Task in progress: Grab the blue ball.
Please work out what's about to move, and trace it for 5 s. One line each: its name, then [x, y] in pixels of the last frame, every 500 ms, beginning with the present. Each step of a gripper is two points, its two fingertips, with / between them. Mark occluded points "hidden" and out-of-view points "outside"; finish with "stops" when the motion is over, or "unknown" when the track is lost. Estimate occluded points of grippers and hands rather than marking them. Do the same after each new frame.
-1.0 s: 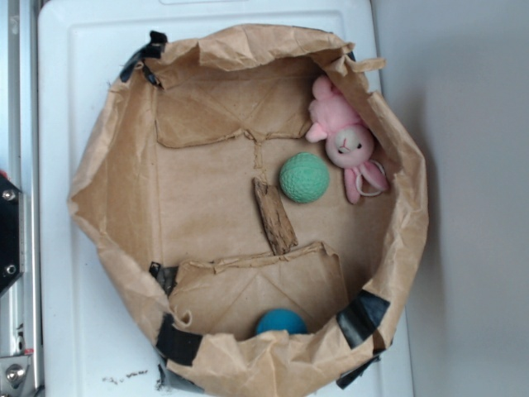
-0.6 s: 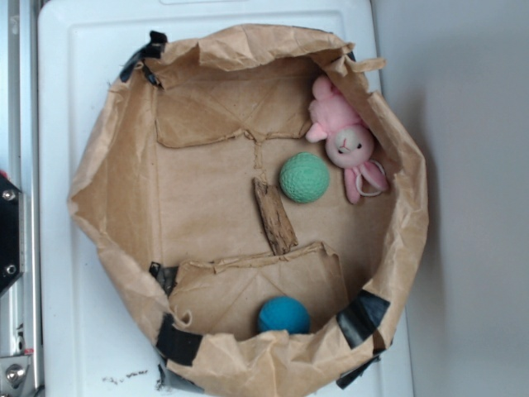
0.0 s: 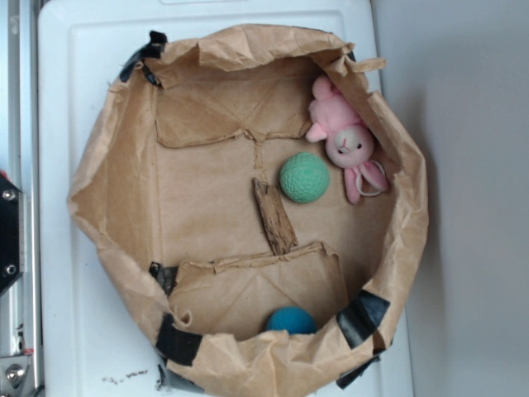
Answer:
black two-finger gripper: outside outside [39, 351]/[10, 263] [197, 273]/[219, 254] [269, 214]/[333, 261] [298, 226]/[360, 276] [267, 218]/[330, 261] [251, 217]/[313, 253] [293, 245]/[347, 275] [302, 249]/[351, 281] [306, 222]/[358, 258]

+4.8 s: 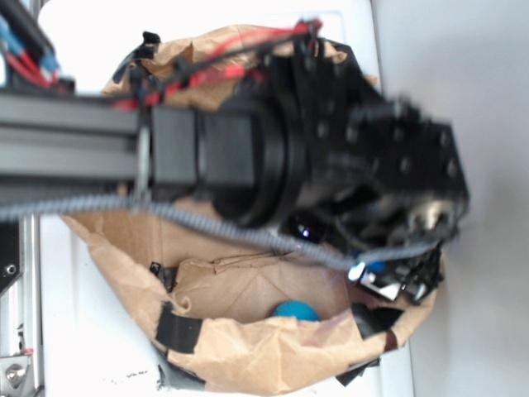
black two-finger gripper: [304, 235]/[354, 275] [305, 206]/[359, 239] [291, 196]/[346, 227] [276, 186]/[333, 216] [246, 175]/[303, 199] [220, 194]/[277, 212] [234, 248]/[291, 260] [250, 299]/[307, 306] [253, 309]/[303, 314] [274, 308]/[315, 312] [274, 305]/[307, 310]

